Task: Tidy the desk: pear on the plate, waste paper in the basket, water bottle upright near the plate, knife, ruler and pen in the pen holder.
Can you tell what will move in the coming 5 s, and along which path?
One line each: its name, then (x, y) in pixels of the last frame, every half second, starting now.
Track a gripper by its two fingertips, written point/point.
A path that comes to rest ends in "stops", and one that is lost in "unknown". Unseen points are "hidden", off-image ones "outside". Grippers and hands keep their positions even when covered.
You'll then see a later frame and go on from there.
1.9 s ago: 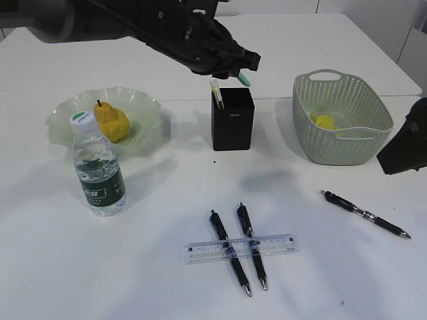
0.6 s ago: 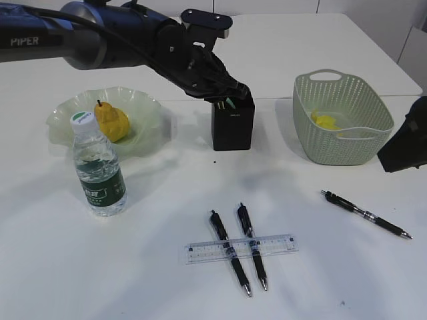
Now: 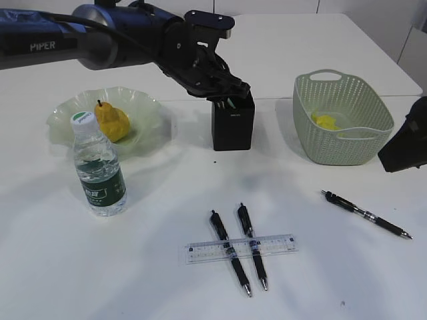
mint green utility knife: (228, 101) hidden (228, 117) stops
robot's left gripper: (219, 93)/(225, 94) (219, 100)/(226, 102) (218, 87)/(234, 90) (218, 73)/(238, 77) (202, 68)/(223, 73) (147, 36)/(171, 41) outside outside outside outside outside
robot's right gripper: (387, 164)/(409, 159) (387, 164)/(409, 159) (387, 164)/(409, 159) (388, 164)/(410, 159) (388, 161)/(410, 156) (389, 162)/(410, 157) (392, 169)/(414, 164) (394, 170)/(415, 165) (382, 185)/(402, 175) (326, 161)/(342, 147) (252, 187)/(260, 169)

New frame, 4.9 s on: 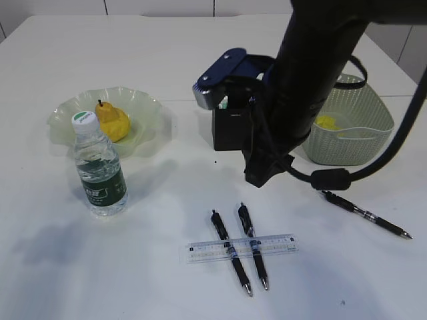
clear plastic ruler: (242, 249) (242, 249) (242, 249) (242, 249) (242, 249) (242, 249) (241, 246) (239, 226) (238, 206) (233, 173) (253, 105)
robot's right gripper: (255, 181)/(264, 163) (234, 198)/(233, 178) (219, 241)/(216, 219) (216, 254)/(214, 228) (213, 257)/(211, 231) (211, 266)/(210, 240) (212, 266)/(210, 243) (212, 264)/(211, 245) (208, 244)/(207, 225) (199, 182)/(199, 161) (226, 100)/(232, 81)

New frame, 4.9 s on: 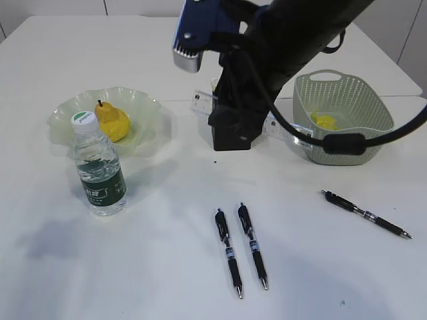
clear plastic ruler: (252, 120) (256, 57) (250, 39) (234, 47) (228, 54) (229, 70) (227, 89) (225, 96) (224, 99) (223, 102) (223, 103)
robot's right gripper: (219, 121)/(222, 101) (232, 29)/(245, 14) (235, 2)/outside (217, 20)/(233, 17) (220, 31)/(235, 29) (219, 53)/(234, 52) (215, 64)/(233, 62) (211, 47)/(231, 46) (196, 3)/(218, 0) (256, 67)/(279, 61) (298, 124)/(319, 112)

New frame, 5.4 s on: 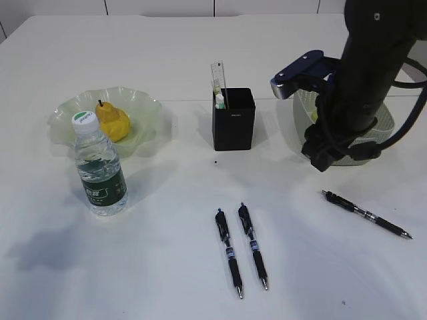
black gel pen: (366, 215) (366, 215) (366, 215) (366, 215) (366, 215) (366, 215) (364, 220) (352, 210) (322, 167) (281, 107) (255, 64)
robot's right gripper: (319, 165)/(336, 148) (338, 177)/(352, 162) (342, 197)/(353, 182) (340, 208)/(350, 195) (336, 212)/(346, 198) (335, 214)/(344, 202) (338, 210)/(342, 205) (331, 203)/(335, 199) (304, 158)/(309, 155) (263, 71)/(268, 68) (238, 29)/(243, 26)

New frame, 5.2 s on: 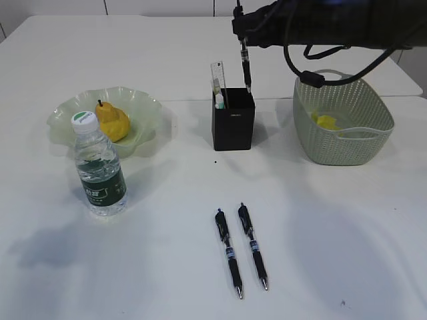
black gel pen: (244, 47) (237, 72) (231, 96) (228, 107) stops
robot's right gripper: (236, 29)/(241, 26) (230, 46)/(235, 43) (225, 73)/(232, 70) (224, 61)/(235, 58) (229, 44)/(240, 42) (264, 66)/(279, 61) (241, 115)/(259, 108) (239, 171)/(257, 165) (238, 204)/(258, 198) (236, 212)/(255, 207) (234, 216)/(253, 211)

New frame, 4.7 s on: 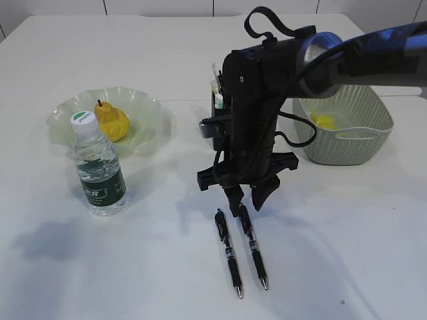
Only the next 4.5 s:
black gel pen: (253, 246) (253, 246) (253, 246) (255, 245) (268, 237) (284, 183) (297, 102) (267, 65) (236, 54) (238, 69)
robot's right gripper: (234, 212)/(254, 207) (234, 221)/(253, 216) (234, 223)/(253, 218) (239, 222)/(249, 220) (247, 215)/(255, 212) (259, 161)/(268, 158) (292, 65)/(301, 62) (251, 28)/(260, 26) (229, 28)/(237, 27) (235, 42)/(242, 41)

